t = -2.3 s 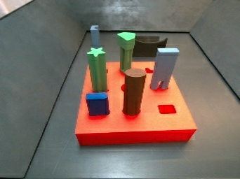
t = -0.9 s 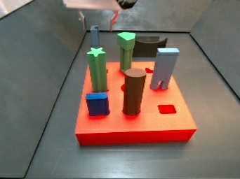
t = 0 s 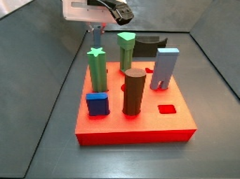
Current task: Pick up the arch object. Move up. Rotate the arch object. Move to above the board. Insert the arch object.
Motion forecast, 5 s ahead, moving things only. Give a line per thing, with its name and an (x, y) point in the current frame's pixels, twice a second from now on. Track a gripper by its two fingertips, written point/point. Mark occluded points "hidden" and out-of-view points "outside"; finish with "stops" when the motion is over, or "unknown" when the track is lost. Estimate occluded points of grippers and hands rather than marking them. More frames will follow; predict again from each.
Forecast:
blue-grey arch block: (97, 41) (98, 41) (98, 39) (98, 29) (100, 17) (103, 5) (104, 3) (105, 15) (106, 28) (107, 33) (107, 37)
gripper: (102, 41)/(92, 41) (101, 41)/(91, 40) (103, 40)/(93, 40) (102, 28)/(92, 28) (107, 14)/(96, 14) outside outside (111, 14)/(100, 14) (111, 29)/(101, 28) (116, 40)/(97, 40) (118, 30)/(95, 30)

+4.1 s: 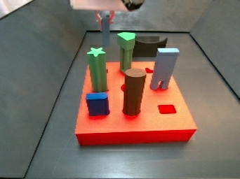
blue-grey arch block: (106, 31) (107, 34) (107, 37) (108, 41) (108, 41) (108, 41) (108, 41) (108, 41) (108, 41) (109, 39) (112, 30)
gripper: (112, 31)/(101, 31) (118, 40)/(96, 40) (118, 26)/(95, 26) (117, 21)/(94, 19) (116, 22)/(96, 18) (113, 24)/(98, 17) (109, 24)/(102, 16) (105, 25)/(106, 16) (105, 35)/(106, 26) (105, 43)/(106, 37) (109, 32)/(110, 27)

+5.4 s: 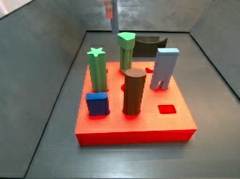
blue-grey arch block: (114, 17) (116, 5) hidden hidden hidden hidden hidden hidden hidden (149, 0) (162, 6)
gripper: (111, 18)/(112, 14) outside outside outside outside outside outside outside outside outside outside

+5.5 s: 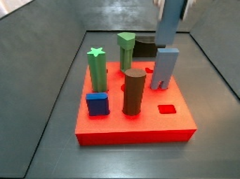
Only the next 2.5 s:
blue-grey arch block: (169, 20) (167, 40) (161, 49) (158, 54) (157, 59) (156, 62)
gripper: (180, 21)/(163, 21) (175, 43)/(160, 43) (169, 52)/(154, 52) (166, 55)/(152, 55) (166, 59)/(152, 59) (164, 64)/(150, 64)

